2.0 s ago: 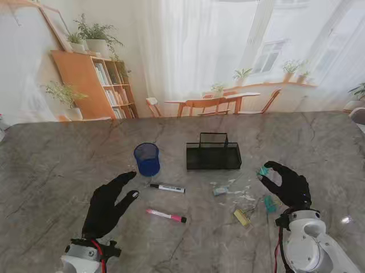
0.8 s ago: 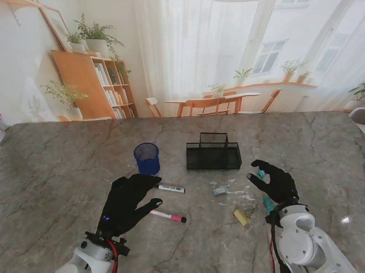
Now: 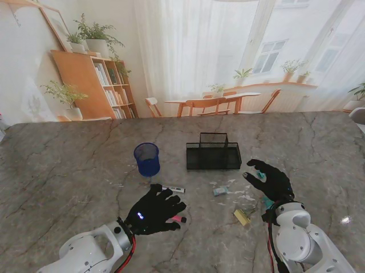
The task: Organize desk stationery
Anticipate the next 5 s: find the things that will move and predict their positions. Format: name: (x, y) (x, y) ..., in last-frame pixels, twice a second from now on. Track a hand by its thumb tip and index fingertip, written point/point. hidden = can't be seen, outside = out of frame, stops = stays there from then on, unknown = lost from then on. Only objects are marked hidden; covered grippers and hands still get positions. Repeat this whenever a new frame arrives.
pink marker: (167, 216) (167, 216) (167, 216) (167, 215) (167, 215) (168, 217) (169, 218) (169, 208) (165, 184) (160, 154) (149, 133)
left robot hand: (179, 227)/(185, 206) (177, 225)/(184, 207) (177, 223)/(183, 208) (177, 221)/(183, 209) (178, 219)/(184, 210) (178, 221)/(185, 210) (179, 222)/(185, 211) (177, 210)/(178, 201) (174, 180)/(171, 173) (165, 149)/(159, 143) (153, 128)/(148, 123)
right robot hand: (244, 174)/(248, 164) (244, 174)/(248, 163) (245, 173)/(249, 163) (247, 171)/(251, 162) (251, 169)/(254, 161) (254, 168)/(258, 160) (257, 167)/(261, 160) (259, 167)/(263, 160) (260, 167)/(264, 160) (258, 168)/(262, 161) (256, 169)/(260, 163)

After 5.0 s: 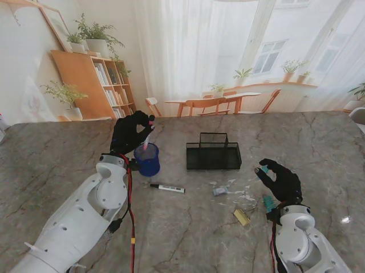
pink marker: (148, 133) (149, 143) (153, 154) (154, 157) (152, 157) stops
left robot hand: (153, 127)/(148, 122) (153, 138)/(148, 133) (153, 148)/(151, 142) (158, 147)/(149, 127) (169, 160)/(170, 133) (181, 189)/(189, 170) (176, 195)/(184, 181) (173, 195)/(180, 183) (176, 192)/(182, 182) stops
right robot hand: (255, 169)/(259, 163) (253, 171)/(257, 164) (251, 171)/(254, 165) (250, 171)/(254, 165) (250, 170)/(254, 164) (250, 168)/(253, 162) (251, 167)/(254, 161) (250, 167)/(253, 160) (250, 166)/(253, 159) (251, 165)/(254, 159) (253, 164)/(256, 157)

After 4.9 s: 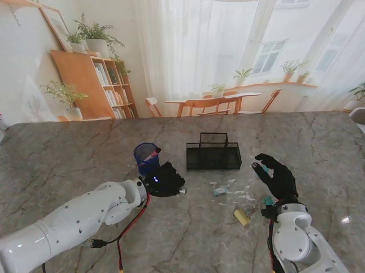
white marker with black cap: (168, 189) (168, 193) (171, 186) (171, 169) (158, 148) (147, 145) (148, 155) (148, 157) (149, 158) hidden hidden
left robot hand: (178, 192)/(184, 183) (176, 196)/(183, 186) (179, 188)/(180, 179) (178, 165)/(172, 160) (164, 143)/(157, 139) (151, 140)/(145, 137) (150, 146)/(146, 141) (154, 148)/(145, 129) (161, 149)/(155, 124) (183, 169)/(182, 141) (180, 181)/(177, 154)
right robot hand: (253, 164)/(255, 158) (256, 162)/(257, 156) (257, 162)/(259, 156) (257, 162)/(259, 156) (257, 162)/(259, 156) (256, 164)/(258, 158) (255, 164)/(257, 159) (254, 164)/(256, 158) (252, 163)/(254, 158) (243, 167)/(245, 159) (230, 193)/(229, 177)

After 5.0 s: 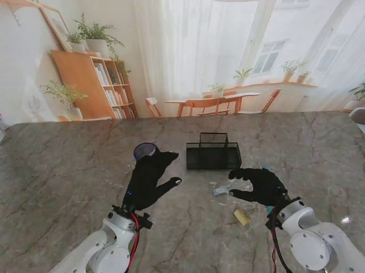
left robot hand: (181, 181)/(178, 154) (174, 178)/(170, 152) (173, 177)/(169, 152) (175, 177)/(171, 152) (176, 178)/(172, 152) (175, 178)/(172, 152) (175, 177)/(172, 152) (174, 177)/(171, 152) stops
right robot hand: (230, 192)/(229, 177) (227, 198)/(217, 183) (222, 199)/(212, 184) (220, 197)/(211, 182) (220, 197)/(213, 183) (221, 194)/(214, 183) (221, 193)/(215, 184) (221, 192)/(214, 184) (221, 191)/(214, 185) (219, 191)/(213, 187) (219, 192)/(212, 189)

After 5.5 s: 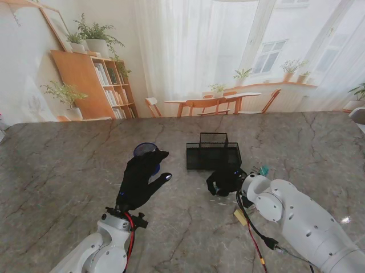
light blue eraser: (218, 188) (218, 185) (231, 166) (241, 149) (241, 149) (238, 154) (234, 160) (231, 161) stops
right robot hand: (218, 193)/(212, 192) (217, 190)/(212, 189) (229, 170)/(224, 168) (238, 152)/(234, 149) (238, 152)/(234, 148) (238, 156)/(232, 151) (238, 159)/(229, 151) (230, 148)/(227, 137) (228, 171)/(225, 148) (234, 194)/(224, 169) (242, 215)/(223, 192)

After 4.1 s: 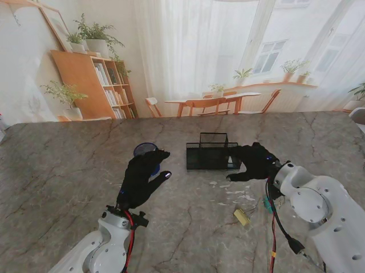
yellow binder clip: (243, 216) (243, 216) (243, 216) (243, 216) (242, 215) (243, 215) (242, 214) (240, 211) (237, 201) (231, 178) (224, 154)
right robot hand: (228, 178)/(225, 152) (236, 199)/(224, 175) (244, 220)/(223, 197) (245, 224)/(226, 204) (245, 222)/(229, 206) (245, 222)/(231, 206) (246, 222)/(231, 207) (244, 219)/(231, 204) (239, 209)/(230, 192) (232, 187)/(226, 170) (225, 162)/(220, 145)

